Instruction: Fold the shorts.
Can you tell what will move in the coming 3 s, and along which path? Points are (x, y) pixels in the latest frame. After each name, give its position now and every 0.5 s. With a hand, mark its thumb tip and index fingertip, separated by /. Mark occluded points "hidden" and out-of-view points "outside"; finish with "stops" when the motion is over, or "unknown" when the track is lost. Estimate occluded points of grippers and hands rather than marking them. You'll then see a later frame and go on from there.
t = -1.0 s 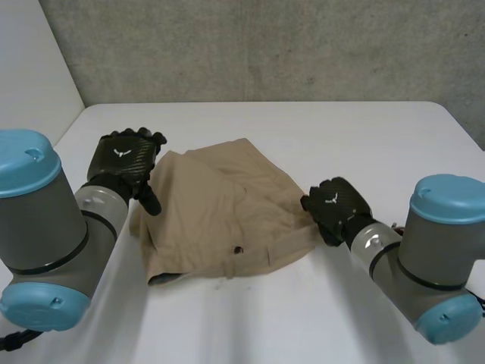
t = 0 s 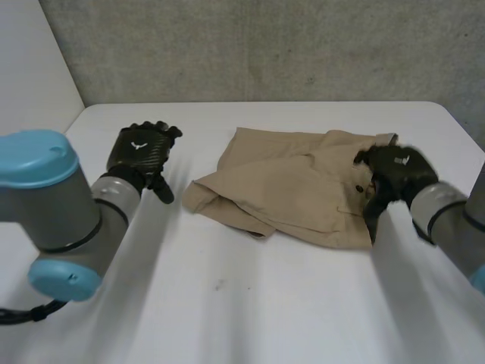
tan shorts: (302, 187) (302, 187) (277, 174) (273, 137) (263, 124) (258, 49) (258, 145)
left robot hand: (169, 200)/(180, 134) (195, 204)/(210, 162) (188, 184)/(196, 167) (139, 93)/(148, 74) (151, 163)/(163, 146) outside (150, 253)/(166, 226)
right robot hand: (368, 216)/(356, 162) (357, 245)/(349, 212) (370, 190)/(354, 155) (404, 109)/(390, 81) (370, 165)/(355, 144) outside (364, 232)/(346, 209)

